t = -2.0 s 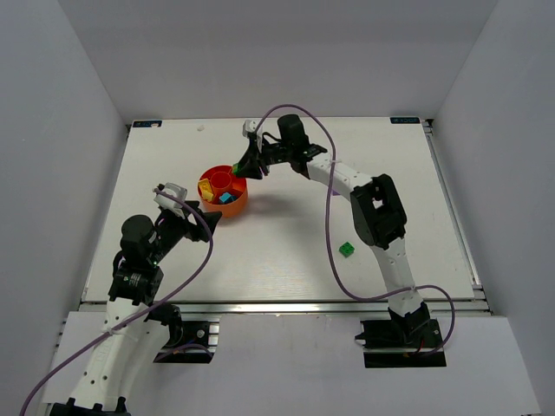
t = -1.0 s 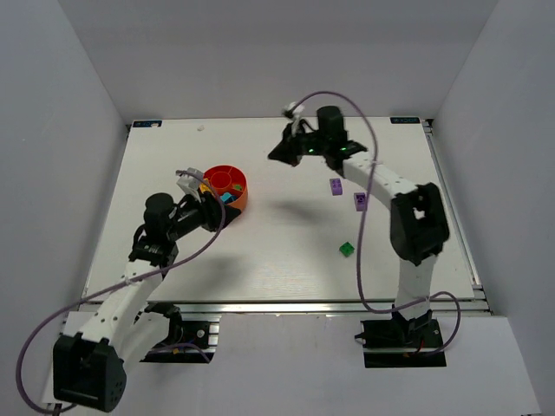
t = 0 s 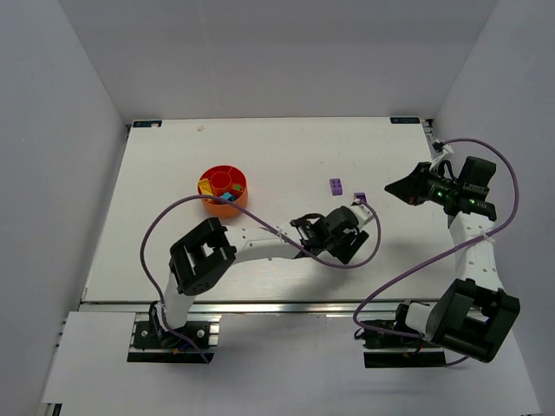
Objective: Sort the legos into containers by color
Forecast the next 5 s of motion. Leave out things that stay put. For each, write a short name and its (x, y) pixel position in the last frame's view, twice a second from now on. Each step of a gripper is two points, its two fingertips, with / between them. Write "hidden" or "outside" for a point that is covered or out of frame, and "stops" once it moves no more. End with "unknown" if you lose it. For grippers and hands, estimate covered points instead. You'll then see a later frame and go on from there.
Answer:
robot's left gripper: (338, 237)/(353, 251) (345, 236)/(357, 248) (344, 238)/(355, 250) (342, 244)/(349, 252) (327, 237)/(335, 245) (315, 234)/(322, 242) (312, 227)/(319, 235) (311, 224)/(319, 233) (310, 225)/(318, 234) (312, 223)/(319, 231) (296, 209)/(317, 229)
robot's right gripper: (385, 186)/(386, 186) (388, 188)/(388, 188) (387, 189)/(388, 188) (385, 189)/(389, 188) (381, 194)/(386, 192) (346, 203)/(350, 200) (321, 221)/(324, 222) (315, 227)/(318, 228) (312, 229)/(314, 230) (311, 230)/(313, 231) (310, 209)/(312, 208)

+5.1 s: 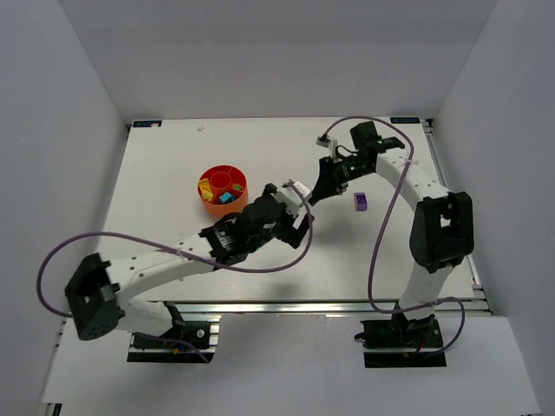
square green lego brick: hidden (260, 164) (237, 168) (235, 182) stops
robot's left gripper: (283, 204)/(307, 224) (195, 214)/(228, 218) (187, 217)/(220, 220) (190, 219)/(223, 222) (221, 223)/(233, 226) (282, 204)/(302, 210) (315, 185)/(338, 185) (325, 184)/(346, 182) (326, 181)/(346, 180) (327, 179)/(344, 178) (328, 182)/(339, 182)
robot's right gripper: (308, 200)/(311, 199) (257, 167)/(261, 164) (236, 170)/(241, 168) (230, 176)/(240, 171) (260, 177)/(268, 172) (344, 173)/(362, 171) (366, 184)/(385, 182) (394, 170)/(404, 170) (395, 172)/(404, 172) stops

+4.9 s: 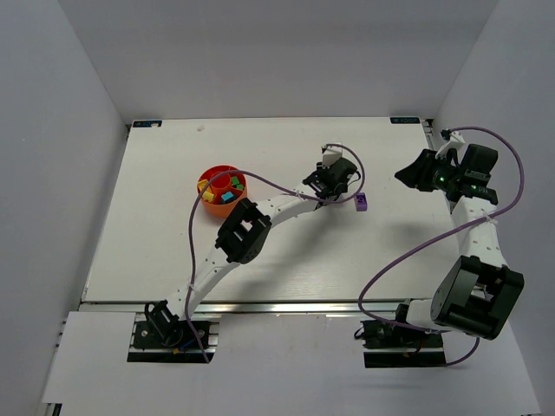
robot's left gripper: (328, 182)/(340, 182) (308, 193)/(318, 194) (278, 168)/(289, 170) (246, 183)/(257, 186) (214, 165)/(225, 167) (216, 159)/(226, 161) (219, 160)/(228, 163) (220, 163)/(228, 166) (220, 166)/(228, 169) (216, 167)/(227, 170) (201, 152)/(217, 156)
robot's right gripper: (396, 174)/(404, 174) (396, 174)/(401, 175) (380, 176)/(382, 176) (343, 191)/(343, 191) (342, 194)/(342, 194) (342, 194)/(342, 194) (342, 195)/(342, 195) (342, 196)/(342, 196) (342, 197)/(342, 196) (342, 197)/(343, 196) (345, 200)/(363, 190)

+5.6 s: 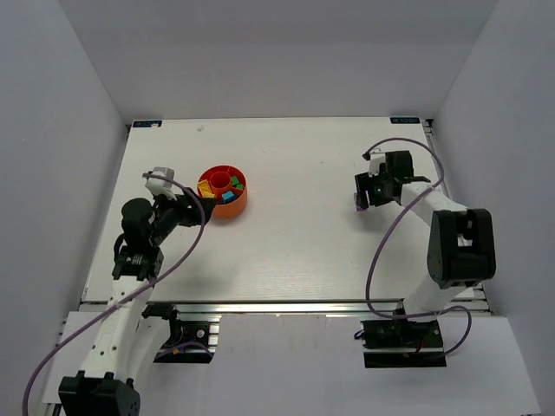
purple hollow lego brick: (361, 202) (361, 202) (363, 200) (349, 197) (306, 208) (287, 219) (288, 218) (285, 214) hidden (217, 178) (218, 178)
robot's left gripper: (194, 196)/(215, 199) (187, 194)/(210, 198) (191, 195)/(214, 200) (210, 198)/(227, 202) (242, 203)/(254, 201) (271, 209)/(285, 206) (287, 217)/(297, 215) (290, 211)/(295, 210) (234, 172)/(242, 170) (209, 172)/(217, 170) (210, 171)/(220, 169)
robot's right gripper: (357, 203)/(373, 198) (354, 201)/(369, 197) (358, 201)/(366, 199) (348, 203)/(355, 199) (299, 213)/(301, 203) (287, 228)/(287, 217) (288, 224)/(290, 213) (288, 229)/(291, 206) (300, 218)/(306, 201) (306, 214)/(313, 198) (309, 212)/(316, 196)

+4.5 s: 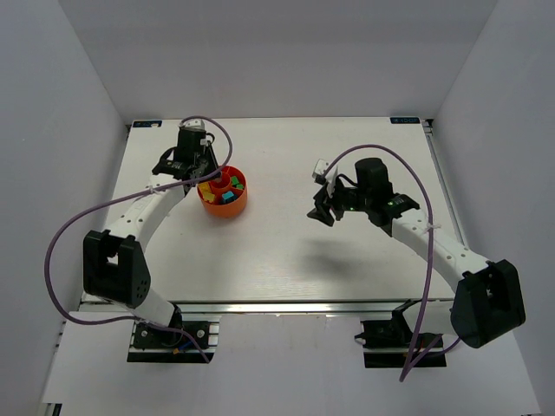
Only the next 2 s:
robot's left gripper: (210, 173)/(217, 170) (210, 171)/(221, 168) (212, 167)/(220, 166) (213, 193)/(233, 201) (210, 193)/(231, 205)
robot's right gripper: (307, 214)/(313, 198) (309, 212)/(317, 195) (317, 205)/(330, 184) (331, 200)/(351, 185) (350, 204)/(373, 191)

